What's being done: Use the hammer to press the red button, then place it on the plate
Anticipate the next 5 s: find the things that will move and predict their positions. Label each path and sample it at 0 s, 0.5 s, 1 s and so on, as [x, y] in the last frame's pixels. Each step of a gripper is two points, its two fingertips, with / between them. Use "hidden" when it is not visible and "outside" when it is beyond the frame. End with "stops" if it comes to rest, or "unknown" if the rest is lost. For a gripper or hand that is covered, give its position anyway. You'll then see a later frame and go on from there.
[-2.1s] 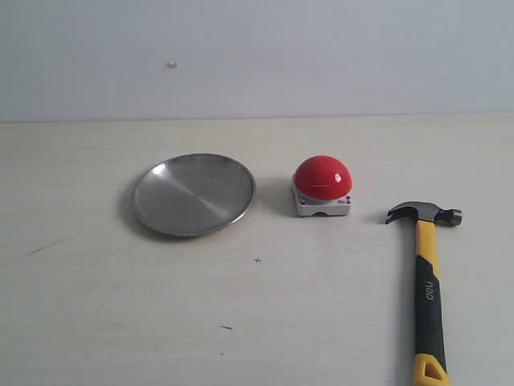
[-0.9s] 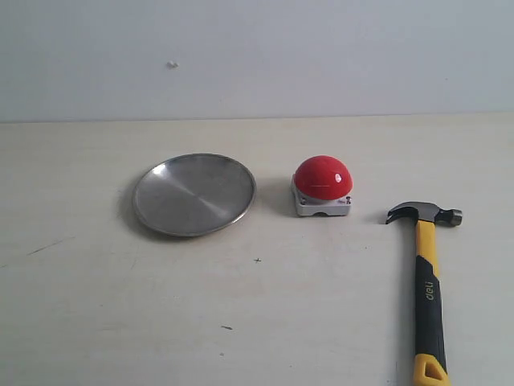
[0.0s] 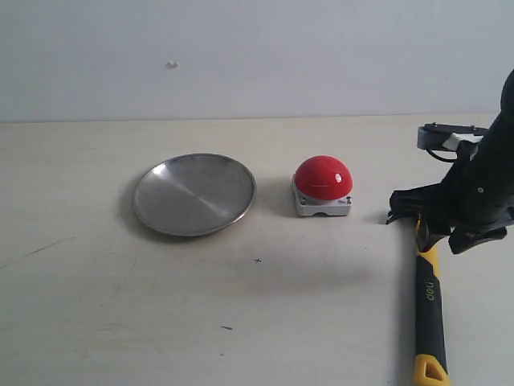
yellow and black claw hammer: [428, 288] [428, 288] [428, 288] [428, 288] [428, 288] [432, 289] [430, 285] [430, 273] [440, 245] [453, 210] [460, 186]
robot's left gripper: outside outside outside outside outside outside outside outside outside outside [261, 156]/[268, 157]
robot's right gripper: [414, 246]/[449, 249] [411, 219]/[457, 227] [401, 234]/[445, 244] [402, 238]/[444, 248] [403, 240]/[443, 249] [407, 246]/[439, 252] [406, 238]/[429, 243] [408, 221]/[430, 225] [417, 192]/[440, 196] [431, 148]/[456, 152] [441, 119]/[467, 124]

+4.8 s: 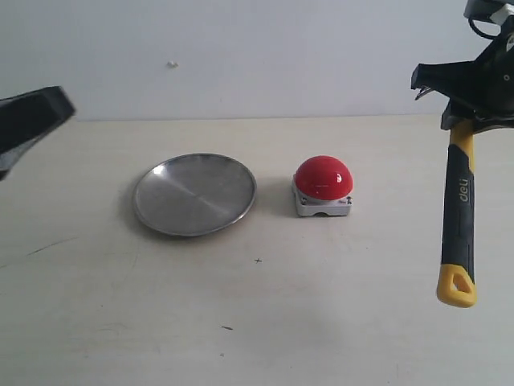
yellow and black claw hammer: [459, 187] [461, 183] [459, 183] [458, 183] [458, 183] [456, 183] [455, 183] [455, 187] [452, 186] [429, 168] [373, 130]
robot's left gripper: [78, 100]/[78, 100] [390, 209]/[428, 225] [435, 197]/[475, 203] [452, 204]/[488, 204] [478, 207]/outside [474, 220]/[512, 221] [484, 226]/[503, 225] [487, 226]/[504, 223] [477, 233]/[494, 231] [444, 217]/[460, 216] [382, 176]/[398, 179]
robot's right gripper: [440, 123]/[466, 128] [440, 117]/[466, 121] [437, 116]/[463, 120] [435, 116]/[461, 121] [435, 117]/[460, 121] [435, 117]/[460, 121] [435, 117]/[460, 121] [435, 114]/[461, 119] [423, 115]/[477, 125] [512, 11]/outside outside

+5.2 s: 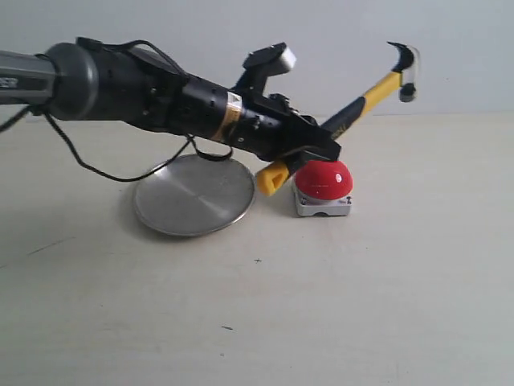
yellow and black claw hammer: [350, 115] [275, 140] [257, 167] [260, 182] [263, 197] [244, 103] [235, 130] [197, 146] [165, 160] [173, 171] [173, 176]
red dome button on grey base: [323, 186] [323, 186] [323, 186] [339, 194] [354, 202] stops
robot's left gripper: [328, 152]/[344, 153] [259, 175]/[275, 179] [239, 201]/[255, 208] [250, 167]/[267, 172] [248, 241]/[263, 245] [236, 142]/[253, 146] [221, 173]/[238, 178] [181, 176]/[196, 174] [161, 195]/[169, 188] [180, 190]/[184, 177] [181, 197]/[185, 182]

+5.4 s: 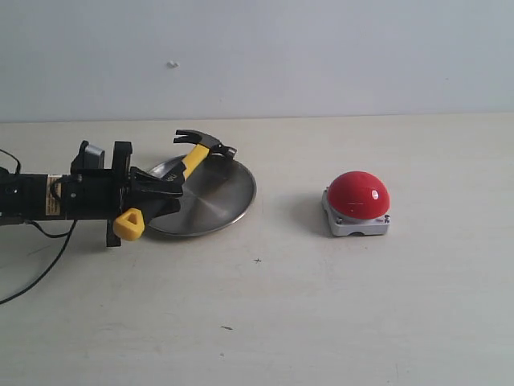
yellow and black claw hammer: [173, 181] [170, 196] [163, 202] [150, 194] [151, 191] [155, 190] [159, 202] stops
robot's left gripper: [183, 205]/[186, 190] [183, 210]/[187, 193] [181, 221]/[190, 186] [160, 212]/[171, 179] [133, 207]/[144, 174] [143, 194]/[157, 168] [145, 185]/[164, 166] [150, 91]/[150, 91] outside outside outside

